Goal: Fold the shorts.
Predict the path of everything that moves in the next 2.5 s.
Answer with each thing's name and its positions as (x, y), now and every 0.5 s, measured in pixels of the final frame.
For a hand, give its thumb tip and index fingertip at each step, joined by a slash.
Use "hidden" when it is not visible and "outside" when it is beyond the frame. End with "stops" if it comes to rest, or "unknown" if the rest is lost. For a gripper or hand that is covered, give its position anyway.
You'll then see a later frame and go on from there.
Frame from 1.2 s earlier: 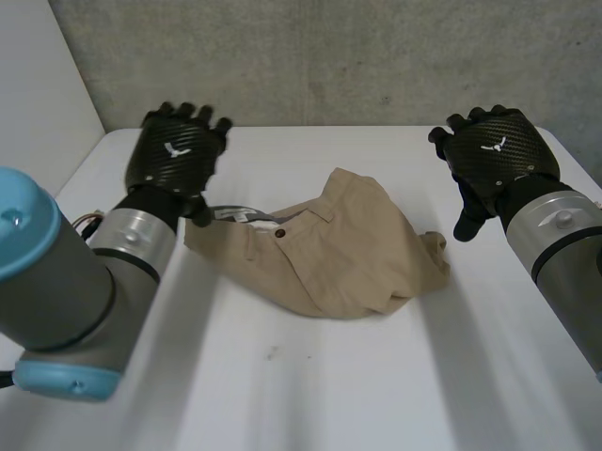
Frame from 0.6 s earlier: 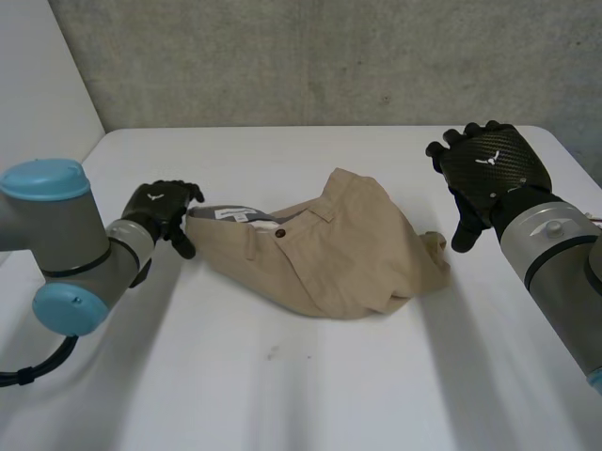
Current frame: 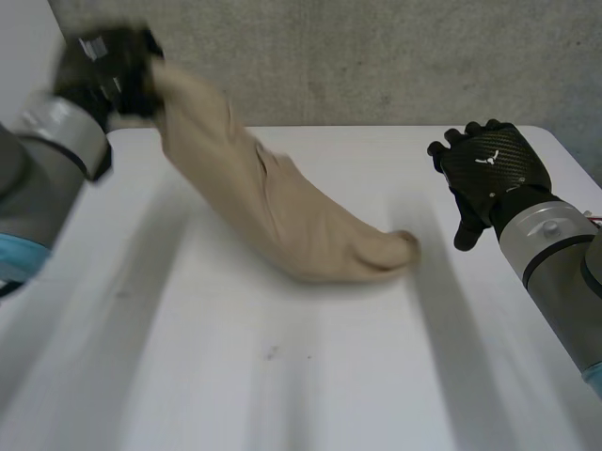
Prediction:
khaki shorts: (267, 195) (170, 152) (342, 260) (330, 303) stops
left robot hand: (157, 105)/(158, 56) outside (272, 52)/(285, 2) (266, 155)/(280, 61) (240, 267)/(257, 175) (233, 321)/(250, 228)
right robot hand: (462, 246)/(434, 150) (482, 218)/(456, 114) (497, 212)/(474, 110) (484, 236)/(448, 148) (450, 269)/(400, 209) (424, 262)/(385, 223)

